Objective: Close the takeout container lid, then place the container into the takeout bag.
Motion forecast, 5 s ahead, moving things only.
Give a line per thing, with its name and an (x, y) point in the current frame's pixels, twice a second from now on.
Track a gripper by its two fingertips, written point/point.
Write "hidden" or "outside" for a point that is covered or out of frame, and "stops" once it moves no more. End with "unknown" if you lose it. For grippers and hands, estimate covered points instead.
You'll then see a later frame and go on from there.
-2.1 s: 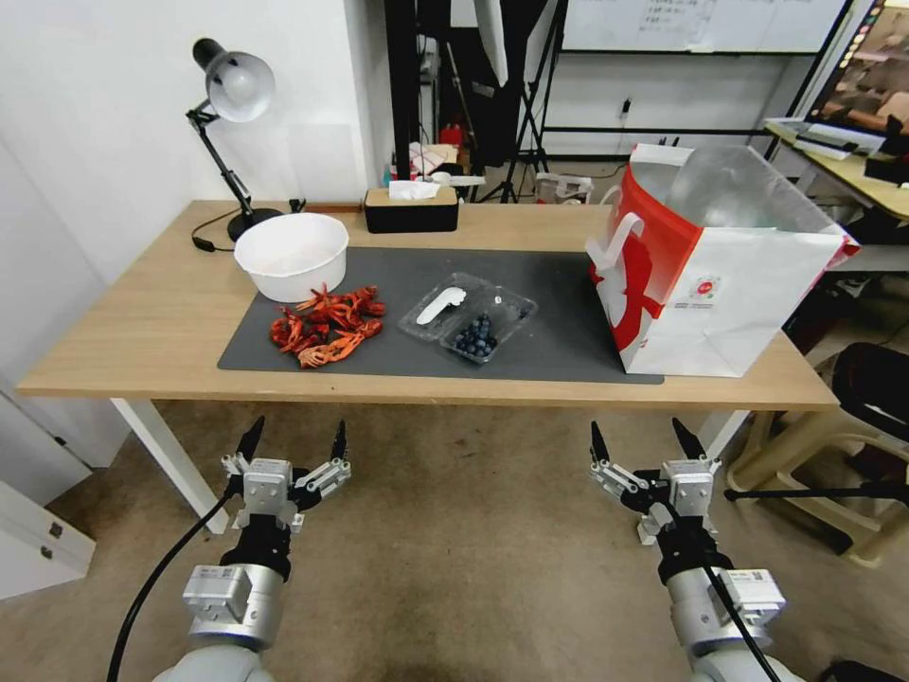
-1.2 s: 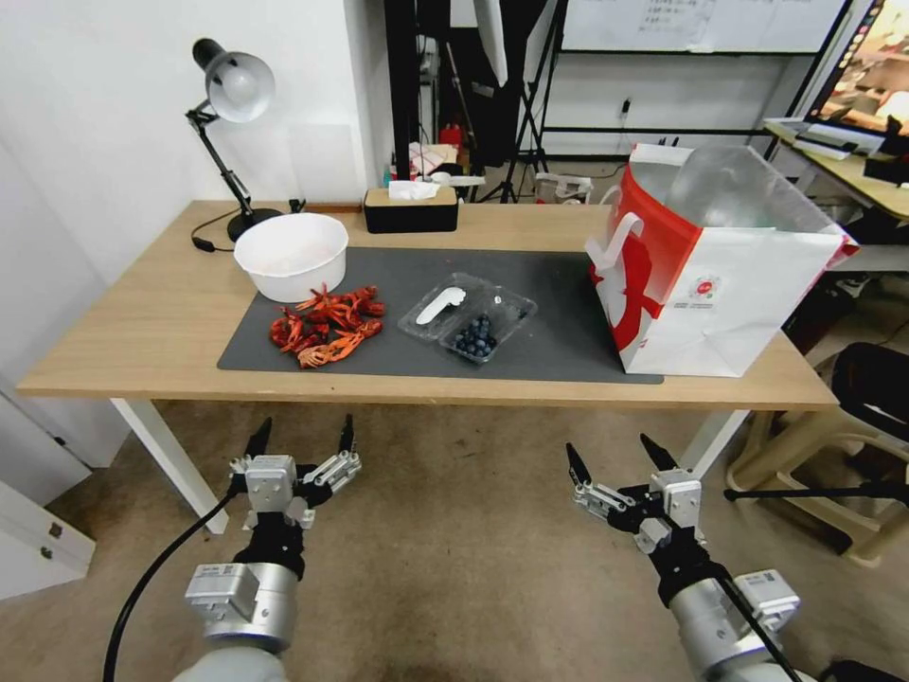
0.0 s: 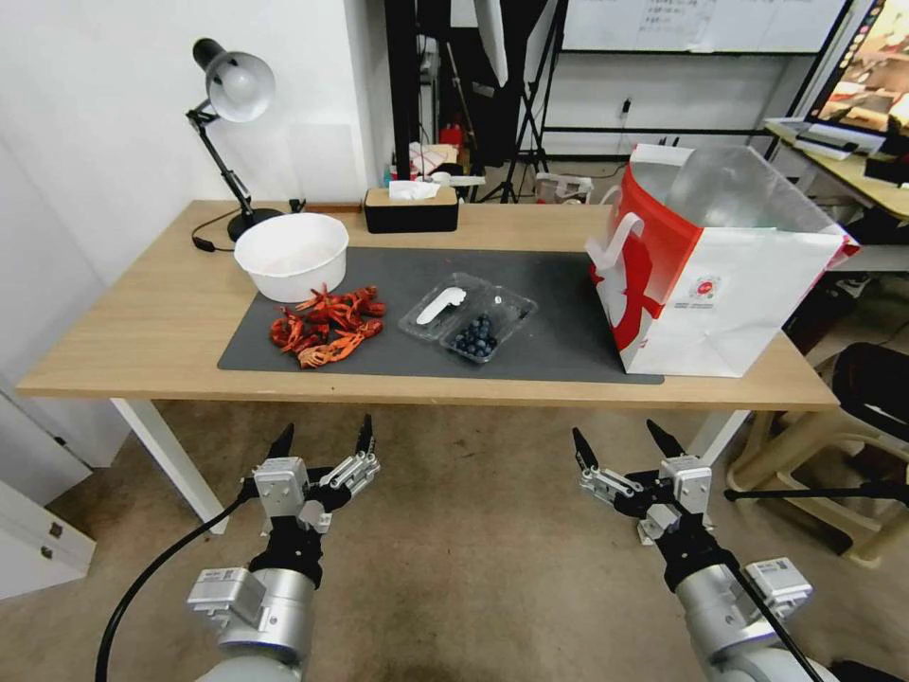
robot's right gripper: (646, 422)/(575, 430) (640, 416)/(569, 427) (651, 386)/(577, 399) (619, 346)/(554, 361) (551, 343)/(494, 361) (524, 343)/(469, 365) (518, 343)/(465, 366) (521, 341)/(469, 361) (538, 338)/(485, 356) (559, 331)/(505, 346) (573, 329)/(519, 343)

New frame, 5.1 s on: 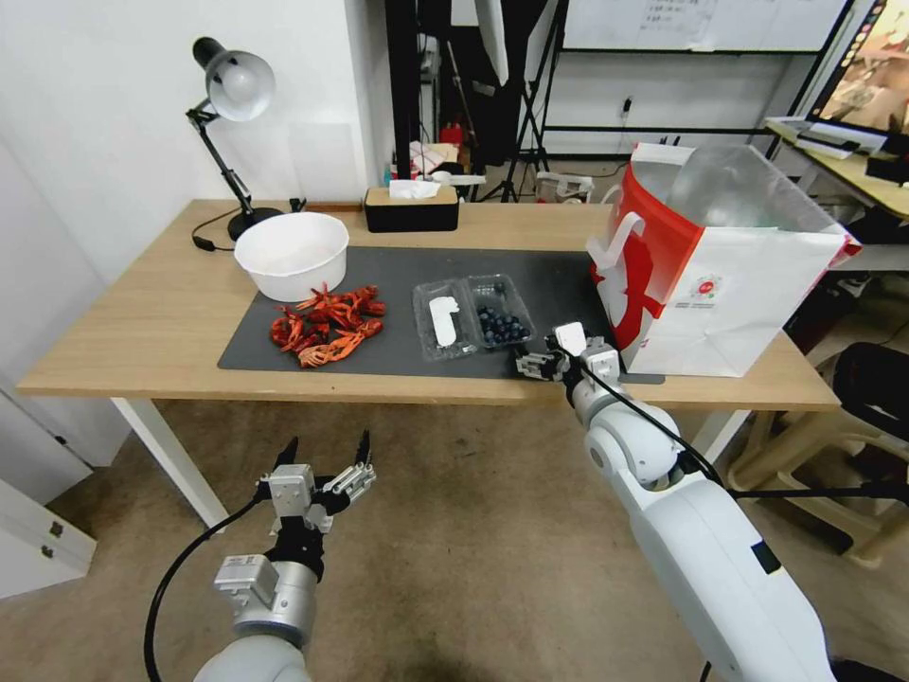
robot's left gripper: (299, 439)/(367, 431) (297, 435)/(365, 427) (300, 433)/(368, 426) (315, 433)/(382, 428) (377, 406)/(427, 387) (474, 385)/(512, 356) (504, 360)/(548, 329) (481, 361)/(523, 327) (473, 362)/(513, 327) (465, 359)/(503, 323) (464, 357)/(497, 318)
robot's right gripper: (573, 330)/(519, 344) (584, 327)/(524, 341) (661, 349)/(590, 355) (675, 426)/(605, 427) (644, 412)/(575, 418) (646, 422)/(575, 428) (651, 430)/(579, 435) (647, 431)/(575, 436) (647, 431)/(575, 436) stops

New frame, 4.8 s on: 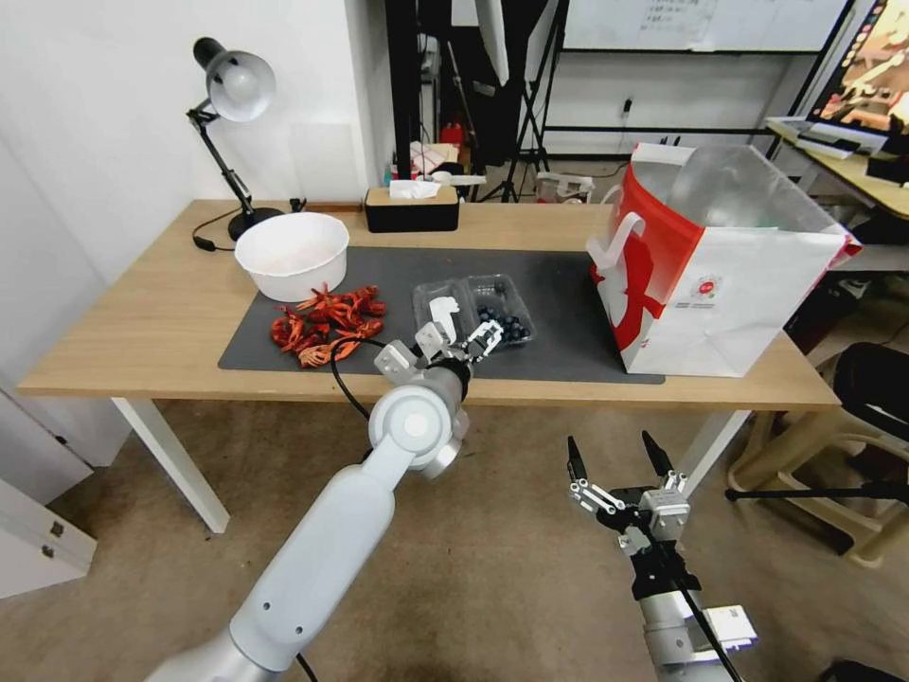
clear plastic blueberry container: (473, 317) (473, 314) (473, 306) (481, 302) (492, 300) stops
robot's left gripper: (464, 359)/(500, 322) (462, 352)/(493, 312) (454, 334)/(491, 301) (457, 309)/(505, 291) (491, 303)/(542, 289) (524, 307)/(568, 280) (523, 319)/(550, 299) (526, 313)/(529, 311) (522, 317)/(522, 317) (513, 319)/(513, 319) (514, 319)/(514, 319)
robot's right gripper: (642, 433)/(570, 439) (638, 435)/(567, 442) (637, 436)/(565, 443) (638, 438)/(566, 445) (642, 436)/(569, 443) (644, 438)/(571, 444) (644, 432)/(570, 439) (646, 395)/(578, 398) (638, 342)/(604, 314) (590, 319)/(566, 284) (577, 302)/(545, 271)

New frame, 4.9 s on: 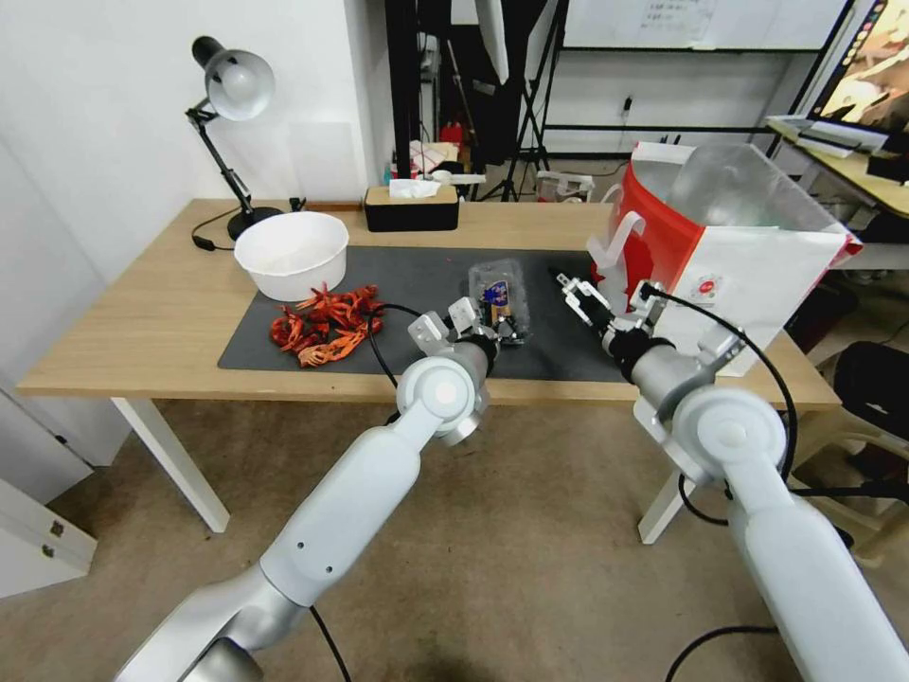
robot's right gripper: (581, 300)/(550, 268) (566, 302)/(524, 278) (551, 307)/(508, 288) (542, 313)/(499, 297) (532, 311)/(490, 295) (533, 309)/(491, 294) (528, 315)/(487, 299) (526, 318)/(485, 301) (521, 317)/(486, 303) (508, 313)/(495, 308) (504, 310)/(504, 309)

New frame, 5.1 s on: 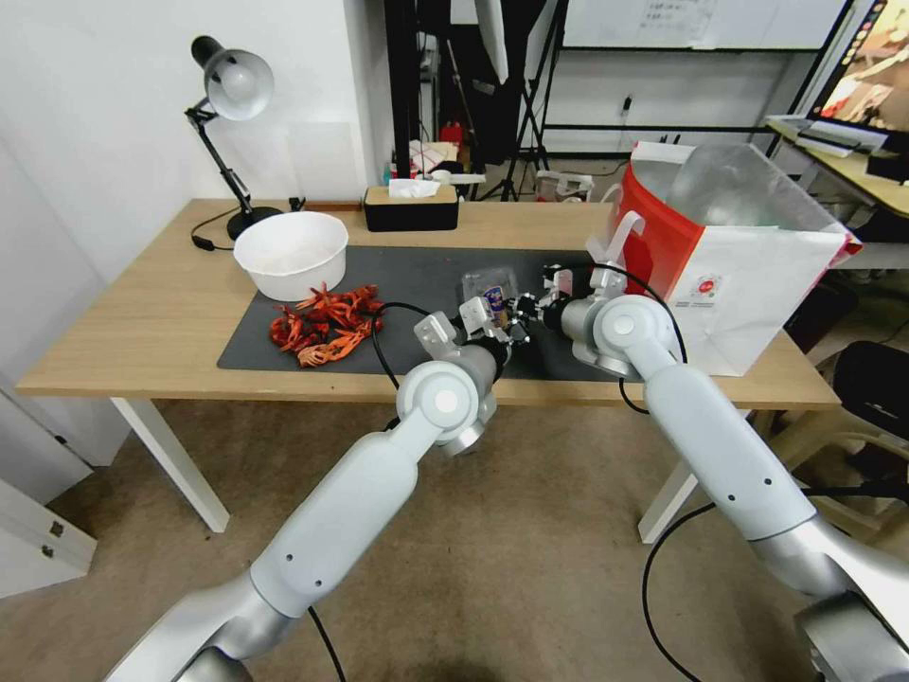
clear plastic blueberry container: (494, 308) (518, 313) (524, 311) (520, 302) (518, 264) (555, 203) (716, 106) (743, 134) hidden hidden hidden
robot's left gripper: (524, 314)/(524, 313) (498, 303)/(498, 303) (478, 318)/(478, 318) (403, 330)/(429, 328) (319, 367)/(380, 373) (284, 388)/(349, 391) (291, 398)/(354, 400) (297, 400)/(360, 402) (297, 398)/(360, 400) (297, 396)/(360, 397) (298, 405)/(360, 405)
robot's right gripper: (505, 309)/(505, 309) (537, 309)/(537, 309) (539, 303)/(538, 303) (535, 292)/(535, 292) (521, 281)/(521, 281) (549, 195)/(548, 195) (777, 88)/(777, 88) (765, 135)/(757, 135) (762, 138)/(710, 135) (705, 191)/(630, 209) (705, 352)/(632, 361)

